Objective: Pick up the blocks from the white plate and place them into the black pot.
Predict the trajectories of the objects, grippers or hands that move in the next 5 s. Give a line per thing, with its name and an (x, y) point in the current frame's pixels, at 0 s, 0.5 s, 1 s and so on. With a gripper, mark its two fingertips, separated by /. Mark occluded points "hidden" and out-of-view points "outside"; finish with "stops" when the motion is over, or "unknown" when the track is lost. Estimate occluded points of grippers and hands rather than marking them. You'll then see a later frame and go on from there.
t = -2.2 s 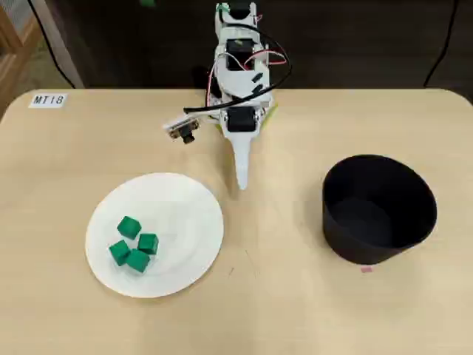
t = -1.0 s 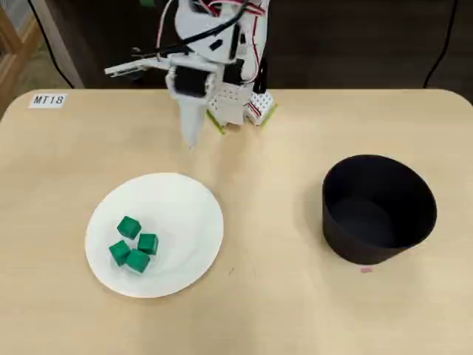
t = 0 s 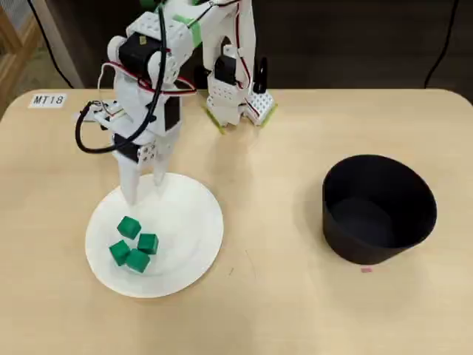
green cube: (120, 252) (120, 252) (120, 252) (120, 252) (119, 253) (117, 256) (108, 259) (125, 246) (302, 184) (380, 177) (381, 217)
gripper: (156, 184)/(134, 202) (140, 213)/(105, 242) (134, 226)/(100, 256) (130, 239)/(96, 268) (131, 245)/(101, 270) (126, 255)/(106, 271) (116, 259)/(105, 267) (118, 251)/(105, 259) (376, 129)/(387, 128) (381, 183)/(393, 187) (383, 206)/(394, 210)

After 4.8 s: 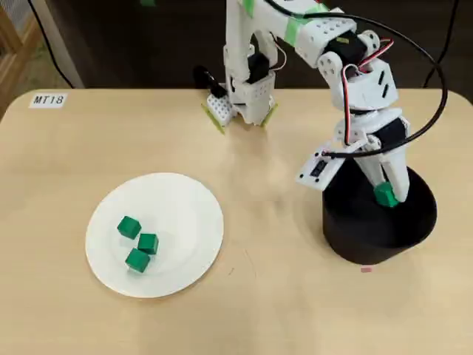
green cube: (387, 195) (374, 247) (379, 239) (381, 236) stops
green cube: (129, 227) (129, 227) (129, 227) (129, 227) (129, 227) (129, 227) (129, 227) (131, 226) (112, 228) (276, 179) (368, 167)
gripper: (387, 197)/(398, 201) (378, 207)/(400, 214) (295, 199)/(295, 199) (151, 191)/(151, 191) (122, 212)/(122, 212) (136, 210)/(120, 232) (139, 211)/(118, 238) (135, 221)/(124, 233) (119, 226)/(110, 235) (261, 194)/(262, 196) (369, 175)/(380, 176)

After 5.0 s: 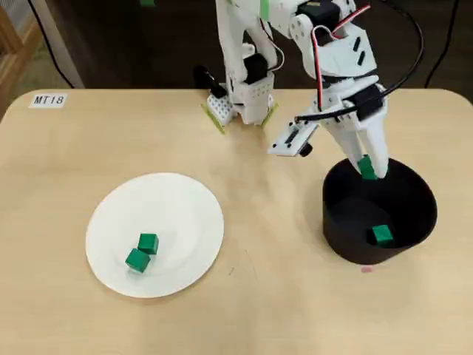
green cube: (368, 167) (364, 190) (355, 208) (346, 226) (341, 234) stops
gripper: (369, 175)/(380, 176) (362, 196)/(374, 199) (359, 192)/(381, 197) (263, 216)/(263, 216) (167, 219)/(167, 219) (150, 224)/(150, 224) (146, 222)/(146, 222) (138, 232)/(130, 228) (134, 235)/(116, 225) (135, 249)/(116, 238) (132, 255)/(125, 251)

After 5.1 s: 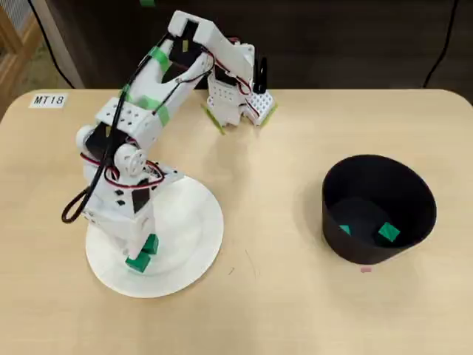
green cube: (148, 243) (148, 243) (148, 243) (148, 243) (148, 243) (148, 243) (148, 243) (152, 242) (161, 239) stops
gripper: (133, 255)/(129, 253) (136, 255)/(126, 247) (140, 257)/(135, 253) (139, 252)/(123, 241) (141, 235)/(120, 225) (156, 245)/(133, 235) (149, 254)/(128, 244) (156, 251)/(143, 245) (155, 249)/(155, 249) (155, 244)/(136, 239) (147, 265)/(127, 260)

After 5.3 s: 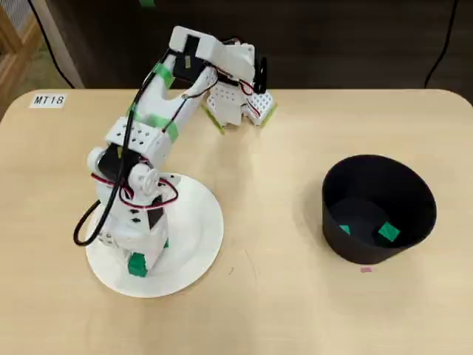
green cube: (138, 265) (113, 259) (138, 276) (369, 200) (401, 168) (378, 188) (373, 238) stops
gripper: (146, 265)/(134, 262) (119, 259)/(105, 257) (126, 282)/(106, 285) (369, 204)/(380, 205) (399, 163)/(414, 168) (372, 174)/(387, 183) (357, 180)/(357, 180) (197, 168)/(197, 168) (190, 188)/(190, 188) (177, 200)/(174, 226) (164, 215)/(158, 247)

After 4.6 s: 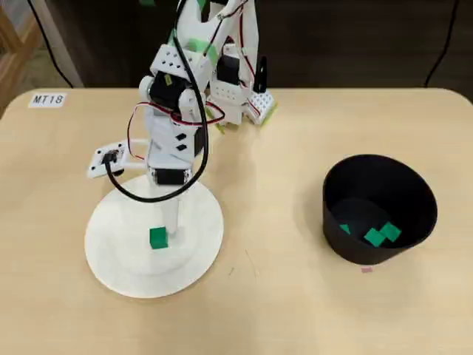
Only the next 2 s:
gripper: (176, 202)/(172, 230) (162, 217)/(156, 250) (154, 229)/(148, 264) (155, 234)/(153, 265) (152, 239)/(151, 250)

